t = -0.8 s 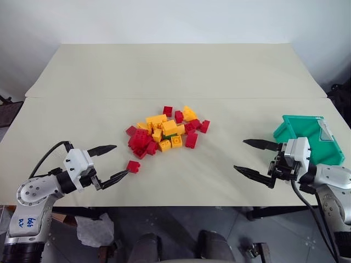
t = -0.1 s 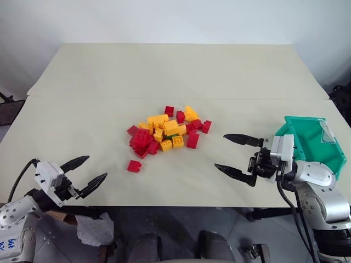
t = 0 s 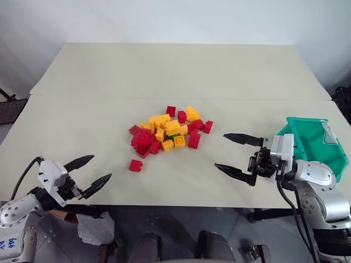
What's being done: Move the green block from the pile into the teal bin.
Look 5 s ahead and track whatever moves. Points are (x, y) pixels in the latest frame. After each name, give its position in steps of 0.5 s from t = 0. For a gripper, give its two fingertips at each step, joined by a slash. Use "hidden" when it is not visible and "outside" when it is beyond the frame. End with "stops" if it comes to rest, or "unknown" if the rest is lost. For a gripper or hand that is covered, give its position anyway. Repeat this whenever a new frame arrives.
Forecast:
green block: (170, 133) (170, 133) (170, 133) (170, 133) (170, 133) (170, 133) (170, 131) (170, 130) (169, 131) (169, 131) (206, 135)
yellow square block: (171, 128) (171, 124) (171, 120) (170, 115) (170, 115) (170, 115) (170, 115) (170, 114) stops
long yellow block: (157, 121) (157, 118) (157, 115) (149, 115) (151, 115) (151, 115) hidden hidden hidden hidden (153, 115)
yellow studded block: (166, 145) (166, 145) (166, 145) (166, 145) (177, 155) stops
small yellow block: (159, 135) (159, 135) (159, 135) (158, 138) (169, 147) (169, 147) (164, 143) (164, 142) (164, 142) (163, 143) (166, 143)
red studded block: (141, 137) hidden hidden hidden (127, 129) stops
left gripper: (94, 156)/(112, 174) (129, 140)/(138, 152) (165, 125)/(163, 131) (158, 119)/(155, 123) (161, 147)/(160, 150) (147, 128)/(150, 142) (166, 113)/(172, 135) (170, 117)/(173, 133) (172, 122)/(173, 133) (171, 124)/(172, 135) (207, 126)/(208, 139)
right gripper: (223, 135)/(214, 163) (229, 137)/(218, 164) (234, 139)/(221, 164) (230, 140)/(217, 164) (229, 141)/(216, 165) (241, 138)/(228, 163) (241, 133)/(226, 159) (240, 134)/(225, 159) (239, 134)/(224, 159) (238, 134)/(223, 159) (258, 146)/(240, 168)

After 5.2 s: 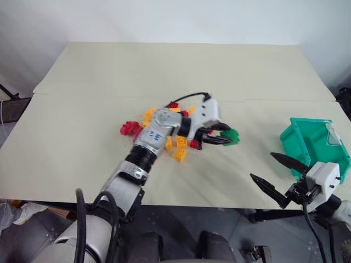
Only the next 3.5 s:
green block: (230, 137) (236, 163) (231, 162) (231, 162) (281, 135) (331, 128) (304, 144) hidden
left gripper: (231, 128)/(232, 141) (233, 140)/(233, 164) (167, 136)/(168, 163) (135, 151)/(140, 179) (151, 138)/(159, 165) (164, 128)/(174, 154) (149, 133)/(160, 159) (126, 142)/(138, 165)
right gripper: (270, 153)/(250, 174) (272, 155)/(250, 175) (239, 147)/(233, 175) (233, 155)/(233, 176) (289, 130)/(279, 143) (341, 126)/(326, 130) (318, 130)/(293, 143) (252, 137)/(242, 164)

